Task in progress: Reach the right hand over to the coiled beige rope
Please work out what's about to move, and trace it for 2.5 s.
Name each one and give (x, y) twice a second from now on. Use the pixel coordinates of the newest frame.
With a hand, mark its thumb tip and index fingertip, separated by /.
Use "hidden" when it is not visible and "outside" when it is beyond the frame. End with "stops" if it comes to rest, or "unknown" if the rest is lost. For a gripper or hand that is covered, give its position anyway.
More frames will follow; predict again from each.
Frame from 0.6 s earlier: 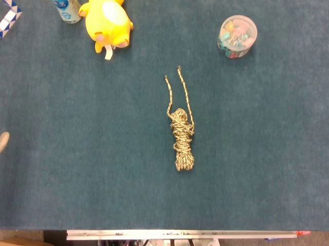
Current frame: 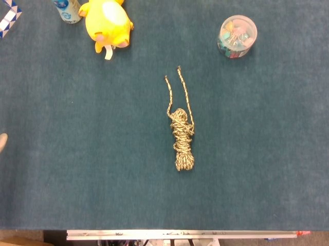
right robot hand: outside (318, 126)/(321, 80) (280, 137)/(244, 109) (246, 154)/(204, 137) (236, 158)/(195, 143) (235, 154)/(196, 138)

